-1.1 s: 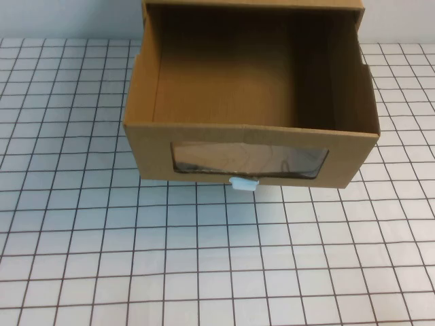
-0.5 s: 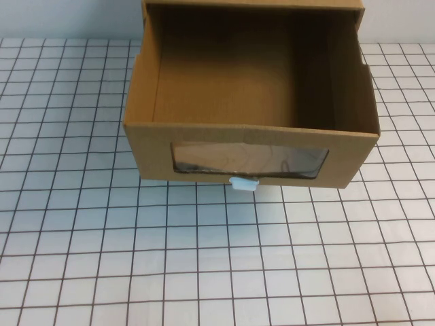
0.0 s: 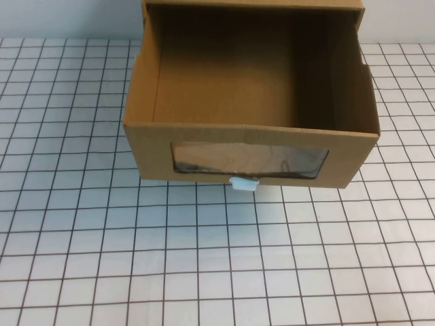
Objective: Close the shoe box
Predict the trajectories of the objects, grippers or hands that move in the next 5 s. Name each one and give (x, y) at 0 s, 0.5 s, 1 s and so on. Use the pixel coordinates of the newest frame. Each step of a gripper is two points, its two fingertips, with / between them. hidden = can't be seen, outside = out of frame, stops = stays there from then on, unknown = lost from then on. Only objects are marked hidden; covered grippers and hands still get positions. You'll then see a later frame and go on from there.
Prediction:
brown cardboard shoe box drawer: (251, 98) (251, 98) (251, 98) (251, 98) (251, 98) (251, 98) (254, 99) (255, 91) (255, 78) (254, 67) (254, 64)
robot's right gripper: outside outside outside outside outside (343, 57)/(343, 57) (273, 222)/(273, 222) (279, 143)/(279, 143) (264, 90)/(264, 90) (271, 100)/(271, 100) (299, 75)/(299, 75)

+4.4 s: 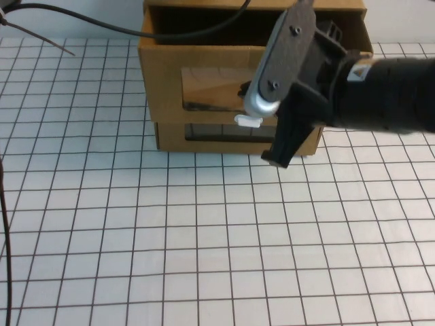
brown cardboard shoe box drawer: (254, 68) (254, 64) (254, 61) (254, 57) (253, 53) (253, 50) stops
robot's right gripper: (265, 93)/(265, 93) (305, 81)/(305, 81) (286, 43)/(286, 43) (269, 65)/(269, 65) outside outside outside outside outside outside outside

